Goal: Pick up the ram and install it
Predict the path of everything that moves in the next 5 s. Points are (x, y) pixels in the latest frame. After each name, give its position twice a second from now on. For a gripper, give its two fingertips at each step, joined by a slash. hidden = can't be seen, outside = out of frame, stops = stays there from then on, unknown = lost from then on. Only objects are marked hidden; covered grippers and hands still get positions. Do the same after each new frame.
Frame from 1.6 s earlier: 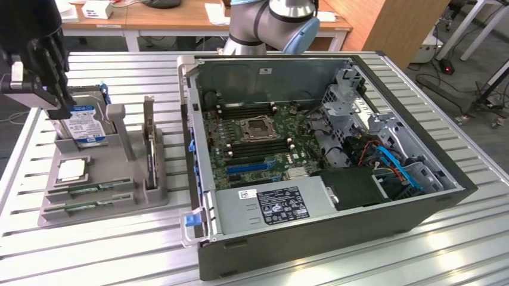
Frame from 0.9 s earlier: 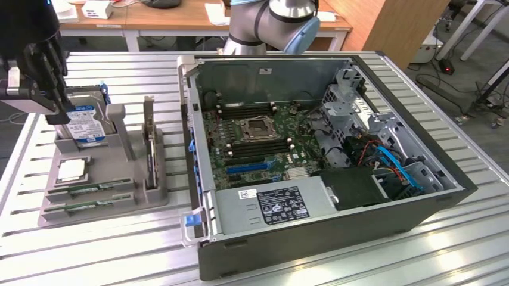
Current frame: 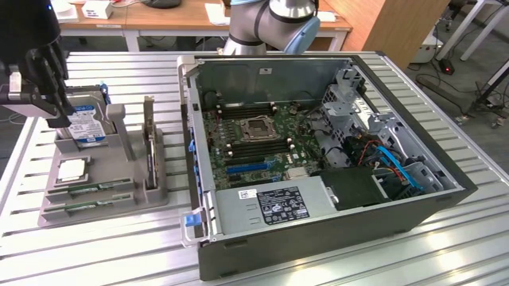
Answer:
gripper: (66, 116)/(60, 124) (68, 120)/(63, 128) (70, 123)/(65, 131) (70, 123)/(65, 132) (71, 124)/(66, 132) (73, 127)/(68, 136) (75, 129)/(69, 137) (74, 129)/(69, 138) (73, 131)/(68, 140) (71, 135)/(66, 144) (71, 135)/(65, 144)

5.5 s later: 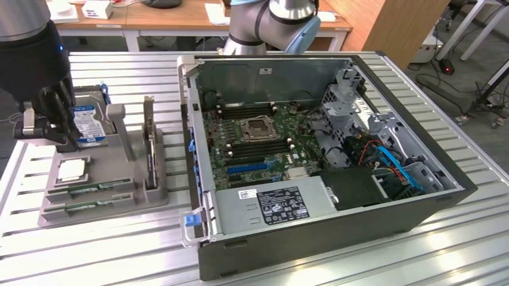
gripper: (72, 138)/(67, 147) (74, 140)/(69, 149) (76, 143)/(71, 152) (78, 145)/(73, 154) (77, 146)/(72, 155) (76, 148)/(71, 157) (76, 148)/(71, 157) (78, 151)/(73, 160) (81, 154)/(76, 163) stops

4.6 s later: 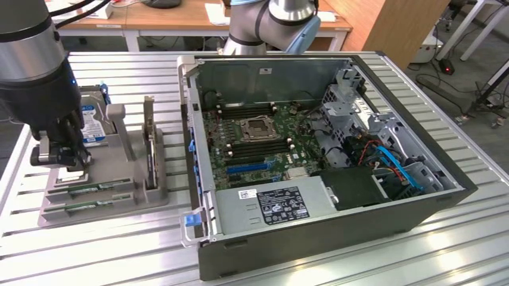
gripper: (81, 155)/(77, 164) (82, 156)/(78, 165) (84, 159)/(79, 168) (86, 162)/(81, 171) (87, 164)/(83, 173) (89, 166)/(84, 175) stops

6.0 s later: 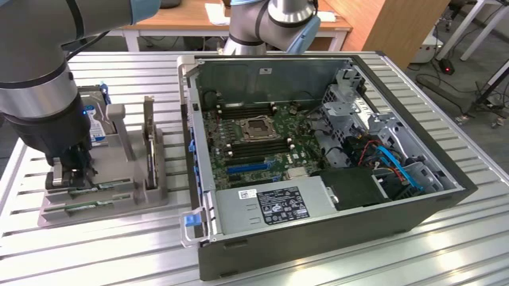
gripper: (90, 172)/(86, 181) (89, 174)/(85, 183) (89, 175)/(84, 185) (89, 177)/(85, 186) (91, 179)/(87, 188) (92, 180)/(87, 189) (92, 180)/(88, 189) (94, 182)/(90, 191) stops

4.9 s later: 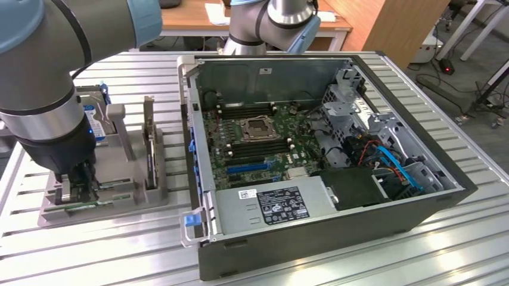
gripper: (95, 184)/(91, 193) (95, 184)/(91, 193) (94, 185)/(91, 194) (96, 187)/(92, 196) (97, 188)/(93, 197) (98, 190)/(94, 198) (98, 191)/(95, 199) (98, 191)/(95, 200) (100, 191)/(97, 200) stops

